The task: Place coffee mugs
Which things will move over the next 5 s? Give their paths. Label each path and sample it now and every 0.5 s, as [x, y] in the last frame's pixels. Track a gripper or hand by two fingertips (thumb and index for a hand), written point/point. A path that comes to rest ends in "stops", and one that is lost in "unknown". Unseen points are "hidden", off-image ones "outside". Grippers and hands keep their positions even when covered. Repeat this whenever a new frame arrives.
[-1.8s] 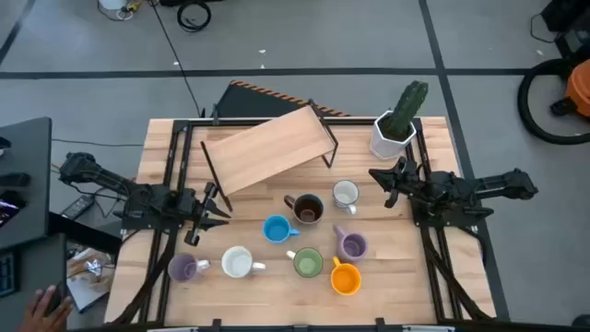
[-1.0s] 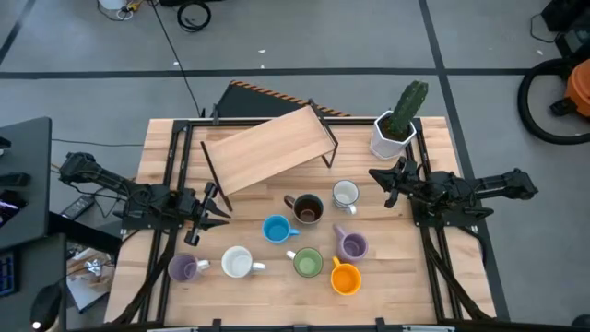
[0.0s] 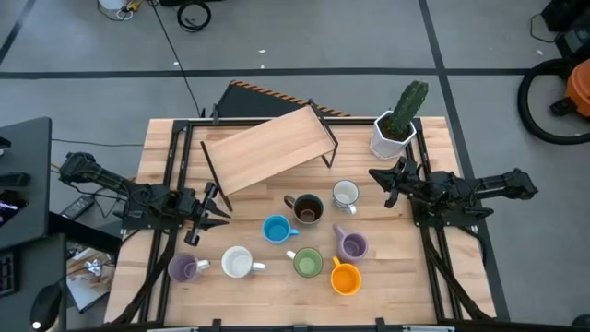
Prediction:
robot's left gripper: [231, 218]/[230, 223] [226, 211]/[225, 216] [225, 210]/[224, 215] [229, 201]/[228, 205] [233, 185]/[234, 189] [236, 185]/[236, 189] stops
robot's right gripper: [369, 170]/[369, 170] [375, 160]/[375, 160] [379, 157]/[379, 156] [361, 160]/[361, 159] [346, 179]/[347, 176] [339, 199]/[342, 191] [341, 210]/[344, 202] [343, 206]/[343, 204] [347, 203]/[347, 201] [347, 193]/[347, 192] [332, 172]/[332, 171]

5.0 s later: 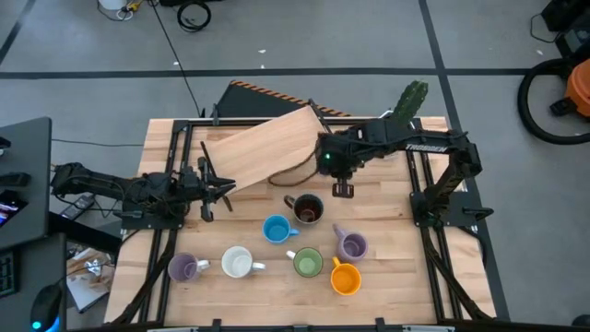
robot's left gripper: [236, 181]/[236, 185] [236, 167]/[236, 169] [248, 175]/[248, 176] [253, 181]/[254, 182] stops
robot's right gripper: [332, 172]/[332, 171] [318, 151]/[318, 150] [315, 148]/[315, 146] [315, 144]/[315, 143] [315, 143]/[315, 141] [314, 144]/[313, 139] [312, 140]/[311, 130] [315, 132]/[315, 120] [325, 133]/[327, 121] [333, 141]/[338, 130] [329, 139]/[335, 129]

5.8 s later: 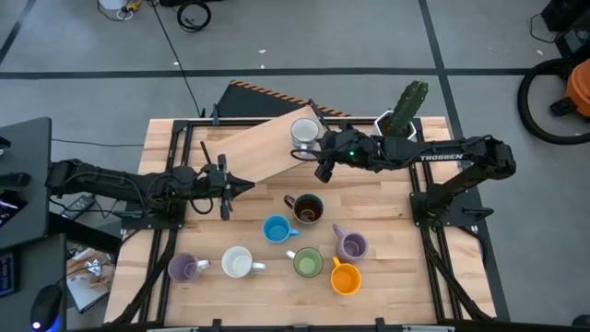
robot's right gripper: [310, 151]/[316, 141] [294, 160]/[298, 150] [297, 161]/[300, 151] [310, 163]/[311, 153] [317, 151]/[315, 140] [316, 146]/[314, 136] [308, 146]/[305, 137] [306, 141]/[305, 138] [305, 138]/[305, 137] [307, 137]/[308, 136] [314, 140]/[314, 139]

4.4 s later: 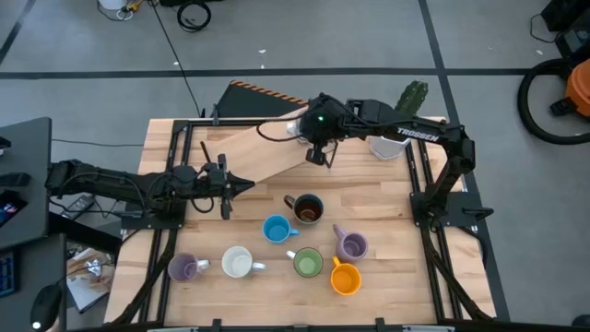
robot's right gripper: [306, 136]/[306, 135] [313, 139]/[314, 138] [312, 138]/[313, 135] [307, 135]/[310, 125] [322, 140]/[320, 128] [330, 142]/[328, 130] [329, 142]/[325, 131] [327, 138]/[324, 132] [320, 142]/[319, 140] [319, 144]/[319, 142] [317, 137]/[317, 135]

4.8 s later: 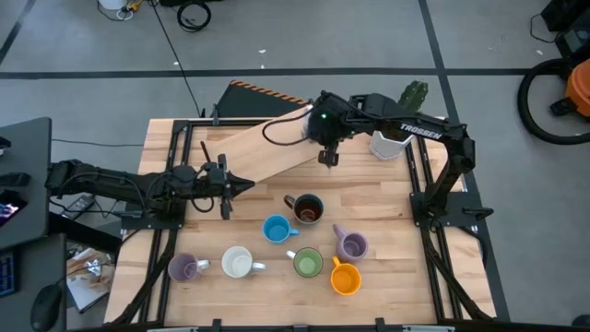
white mug with blue pattern: [316, 129] [313, 125] [306, 115] [302, 110] [305, 109] [307, 109] [306, 109] [303, 111] stops
robot's right gripper: [317, 139]/[317, 137] [314, 137]/[314, 135] [312, 127]/[312, 125] [308, 119]/[308, 118] [309, 122]/[310, 121] [310, 123]/[310, 121] [310, 124]/[310, 120] [307, 124]/[307, 117] [302, 122]/[302, 114] [300, 118]/[301, 110] [318, 113]/[315, 105]

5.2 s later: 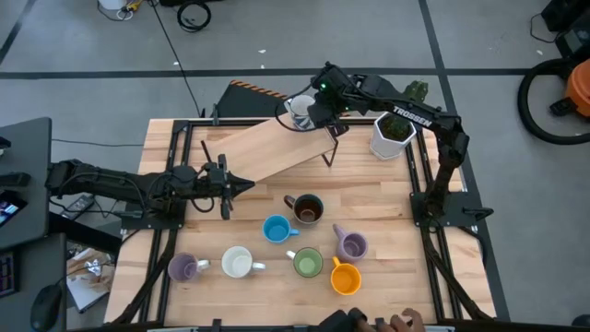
hand on the right: [360, 323]/[380, 322] [373, 314]/[384, 296] [372, 317]/[381, 302] [371, 319]/[380, 305] outside outside outside outside outside outside outside
robot's left gripper: [255, 183]/[255, 184] [256, 171]/[256, 172] [268, 135]/[268, 136] [281, 109]/[281, 110] [286, 104]/[286, 105] [283, 103]/[283, 103] [283, 131]/[284, 131] [282, 126]/[282, 127] [283, 119]/[288, 130] [283, 113]/[291, 127] [284, 112]/[292, 126]
robot's right gripper: [318, 111]/[315, 105] [326, 88]/[327, 82] [322, 93]/[323, 88] [321, 102]/[322, 97] [316, 107]/[317, 102] [319, 109]/[320, 104] [319, 115]/[321, 111] [324, 117]/[325, 115] [320, 124]/[325, 111] [315, 125]/[320, 106] [313, 122]/[318, 104]

